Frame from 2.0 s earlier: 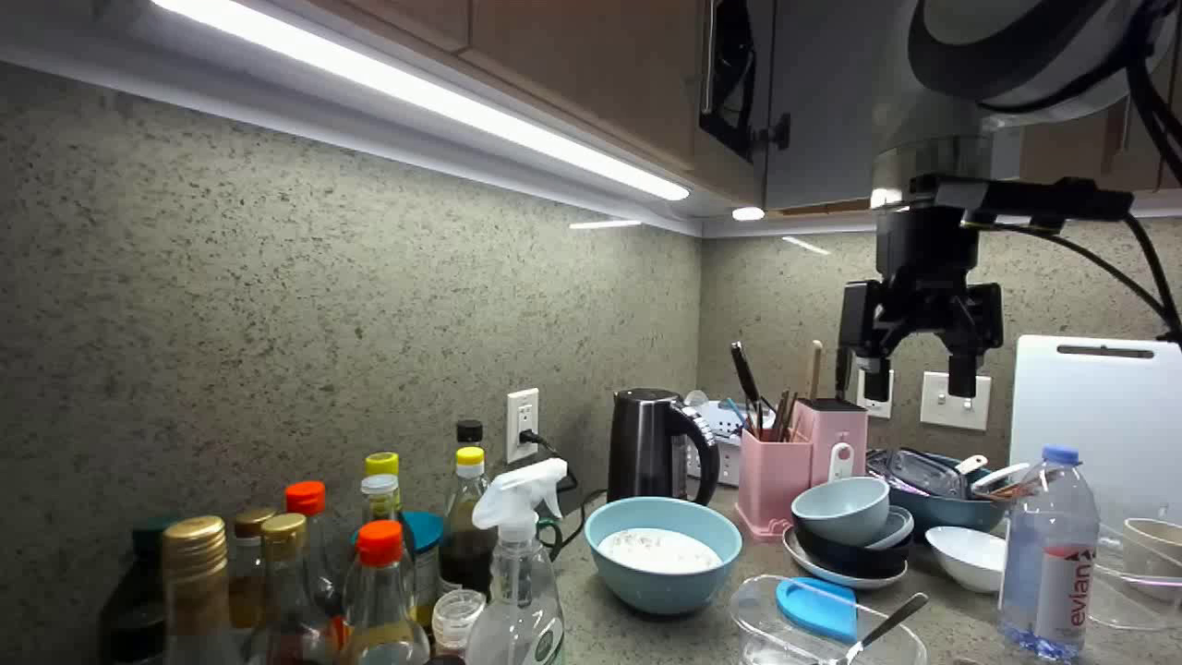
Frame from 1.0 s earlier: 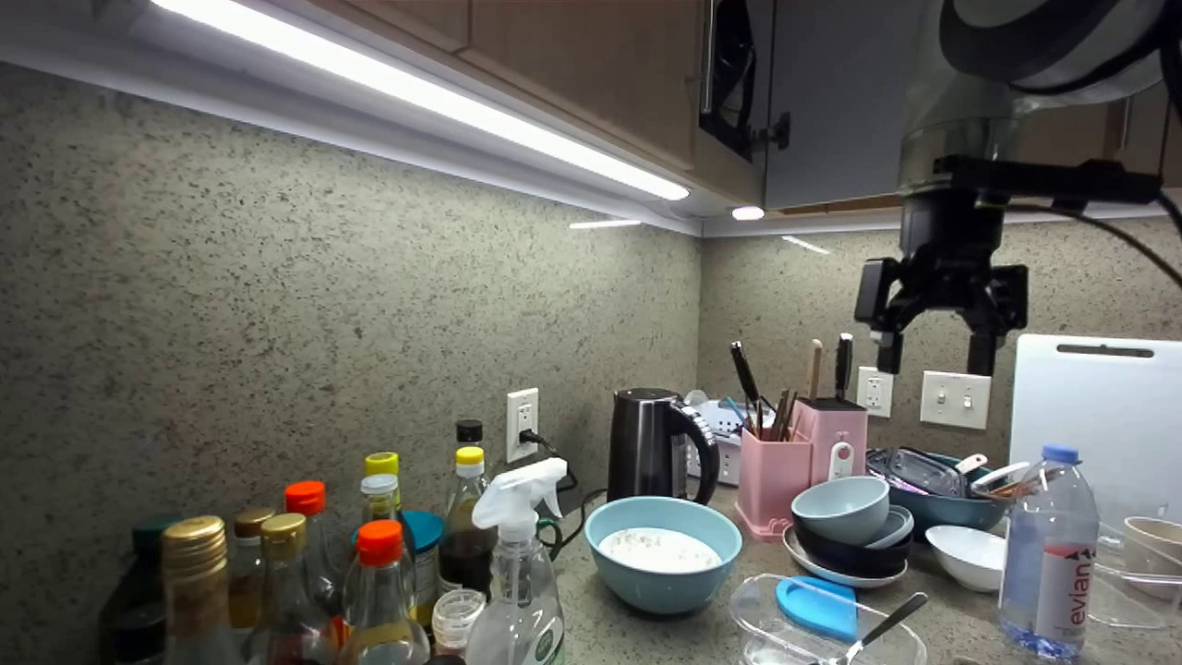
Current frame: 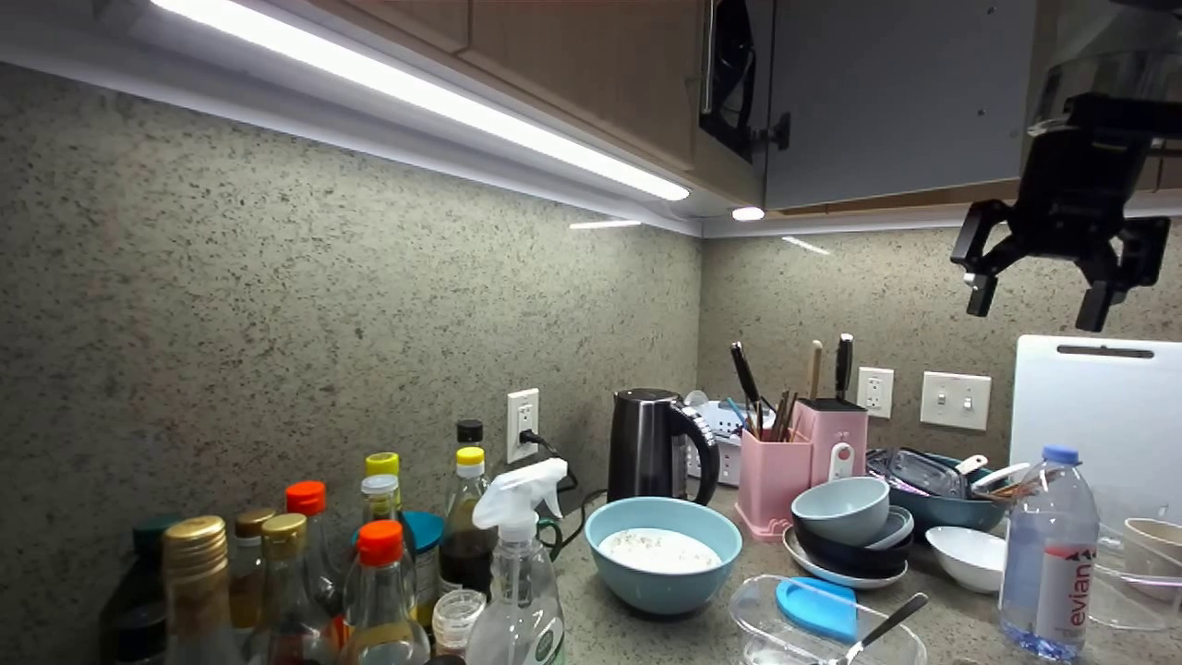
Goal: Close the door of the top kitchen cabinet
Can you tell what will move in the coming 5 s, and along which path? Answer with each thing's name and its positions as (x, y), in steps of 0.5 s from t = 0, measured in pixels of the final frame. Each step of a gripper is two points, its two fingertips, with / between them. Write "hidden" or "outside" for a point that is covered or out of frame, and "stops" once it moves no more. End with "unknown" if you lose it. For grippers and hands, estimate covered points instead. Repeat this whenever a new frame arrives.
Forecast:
gripper: (1083, 330)/(980, 317) (1131, 259)/(1032, 238) (1130, 246)/(1032, 224) (1103, 189)/(1017, 158) (1099, 152)/(1026, 121) (1128, 157)/(1053, 126) (1172, 163)/(1096, 133) (1097, 155)/(1028, 122) (1103, 156)/(1034, 122) (1124, 154)/(1056, 119) (1047, 164)/(989, 129)

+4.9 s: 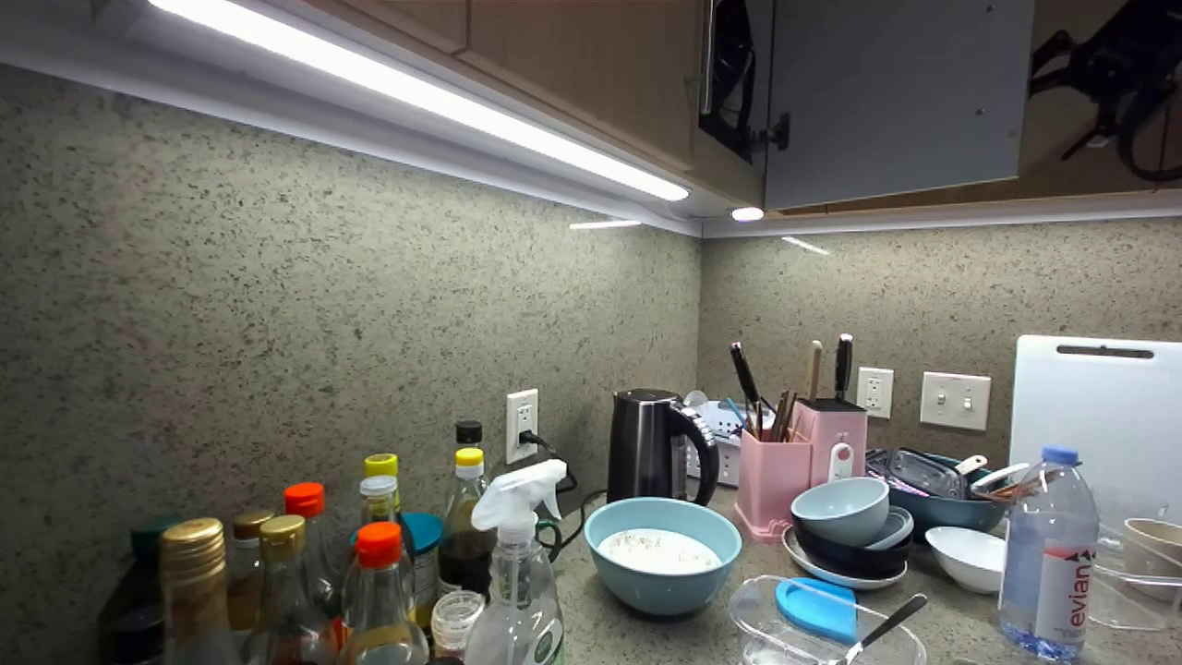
wooden cabinet door: (898, 96) (890, 96) (840, 92) (803, 94) (782, 97) (763, 98) (749, 98) stops
gripper: (1062, 160)/(1003, 125) (1046, 160)/(986, 126) (1028, 120)/(951, 79) (1033, 116)/(954, 71) (1002, 141)/(925, 98) (940, 171)/(872, 133) (896, 168)/(840, 127) (863, 160)/(810, 118) (765, 140)/(719, 96) (754, 135)/(710, 93) (756, 106)/(710, 62)

